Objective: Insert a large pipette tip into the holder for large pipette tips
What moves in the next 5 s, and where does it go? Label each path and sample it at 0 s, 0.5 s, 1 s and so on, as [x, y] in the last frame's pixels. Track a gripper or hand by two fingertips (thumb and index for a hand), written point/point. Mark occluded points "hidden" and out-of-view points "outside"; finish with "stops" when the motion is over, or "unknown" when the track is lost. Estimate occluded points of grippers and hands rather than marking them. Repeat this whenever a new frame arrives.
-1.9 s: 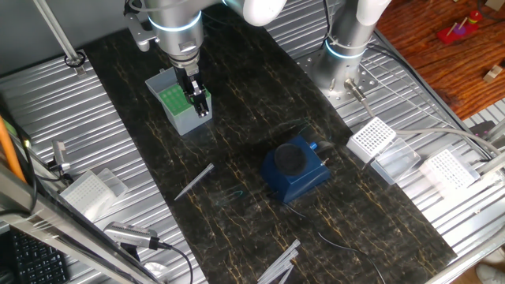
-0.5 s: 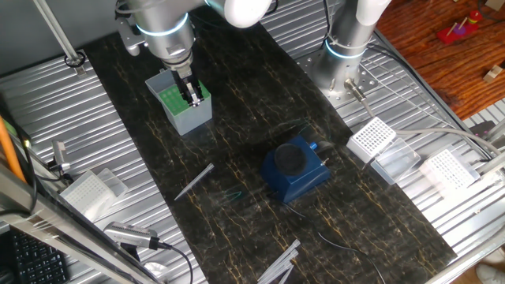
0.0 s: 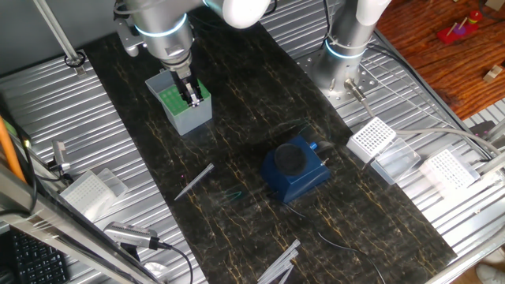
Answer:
gripper: [194, 105]/[194, 105] [189, 113]/[189, 113] [179, 133]/[179, 133] [176, 142]/[176, 142] [162, 152]/[162, 152] [158, 154]/[158, 154] [155, 157]/[155, 157] [158, 156]/[158, 156] [155, 157]/[155, 157] [157, 157]/[157, 157] [172, 148]/[172, 148]

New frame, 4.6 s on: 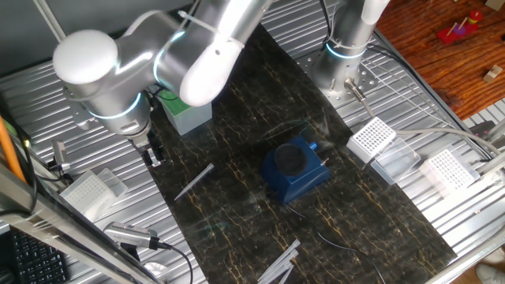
gripper: [159, 158]/[159, 158] [175, 146]/[175, 146] [186, 155]/[186, 155] [188, 158]/[188, 158] [186, 164]/[186, 164] [188, 166]/[187, 166] stops

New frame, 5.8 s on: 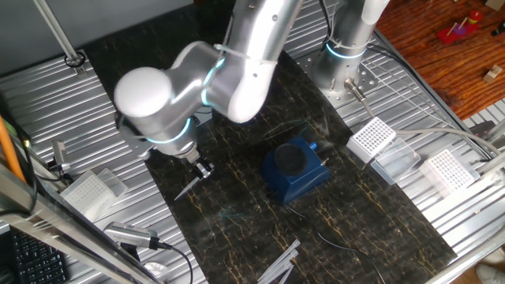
large clear pipette tip: [195, 181] [195, 181] [195, 181] [195, 181] [195, 181] [195, 181] [195, 181] [194, 180] [196, 177] [201, 174] [206, 170]
gripper: [202, 172]/[202, 172] [204, 168]/[204, 168] [204, 167]/[204, 167] [204, 168]/[204, 168] [207, 170]/[203, 166] [209, 170]/[205, 165] [211, 169]/[207, 165] [210, 167]/[209, 165] [212, 166]/[210, 164] [218, 160]/[216, 158] [223, 157]/[222, 155]

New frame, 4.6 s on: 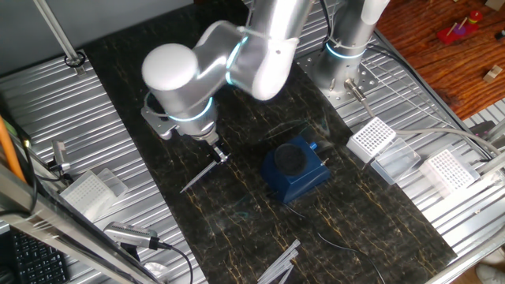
large clear pipette tip: [202, 174] [208, 169] [212, 164] [213, 164] [213, 163] [213, 163] [212, 163] [212, 164] [213, 164] [210, 166] [206, 167]
blue vortex mixer: [294, 169] [294, 169] [294, 169] [294, 169] [294, 169] [294, 169] [294, 169] [294, 169] [258, 194] [223, 211] [208, 218]
hand on the right: outside outside outside outside outside outside [316, 215]/[351, 189] [283, 190]/[320, 156] [255, 220]/[281, 175] [221, 237]/[244, 189] [204, 245]/[228, 197]
gripper: [219, 160]/[217, 158] [225, 155]/[223, 153] [231, 151]/[229, 149] [232, 151]/[230, 149] [231, 151]/[229, 149] [231, 151]/[230, 149] [231, 151]/[230, 149] [231, 151]/[230, 149] [231, 151]/[229, 149] [230, 152]/[228, 150] [225, 156]/[223, 154]

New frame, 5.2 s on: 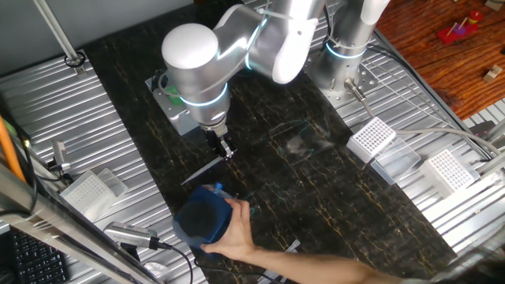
large clear pipette tip: [204, 168] [202, 174] [208, 170] [215, 166] [220, 165] [222, 168] [221, 170] [217, 173] [216, 173] [218, 171] [220, 168]
hand on the right: [203, 247]/[226, 200] [193, 252]/[215, 203] outside outside outside outside outside outside outside outside outside
gripper: [224, 156]/[223, 154] [223, 163]/[221, 160] [223, 165]/[222, 162] [229, 159]/[228, 157] [238, 152]/[236, 150] [239, 157]/[237, 155] [239, 157]/[237, 155] [234, 162]/[232, 160] [231, 165]/[229, 163] [237, 159]/[235, 157] [239, 156]/[237, 154]

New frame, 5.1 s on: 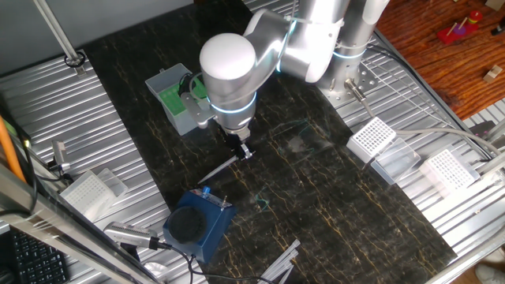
large clear pipette tip: [221, 167] [220, 166] [208, 153] [194, 142] [192, 141] stops
gripper: [238, 157]/[237, 155] [238, 156]/[237, 155] [237, 156]/[237, 156] [233, 158]/[233, 158] [225, 151]/[225, 151] [222, 147]/[222, 147] [217, 143]/[217, 143] [213, 140]/[211, 138] [209, 139]/[205, 135] [204, 141]/[199, 137] [198, 139]/[194, 135]

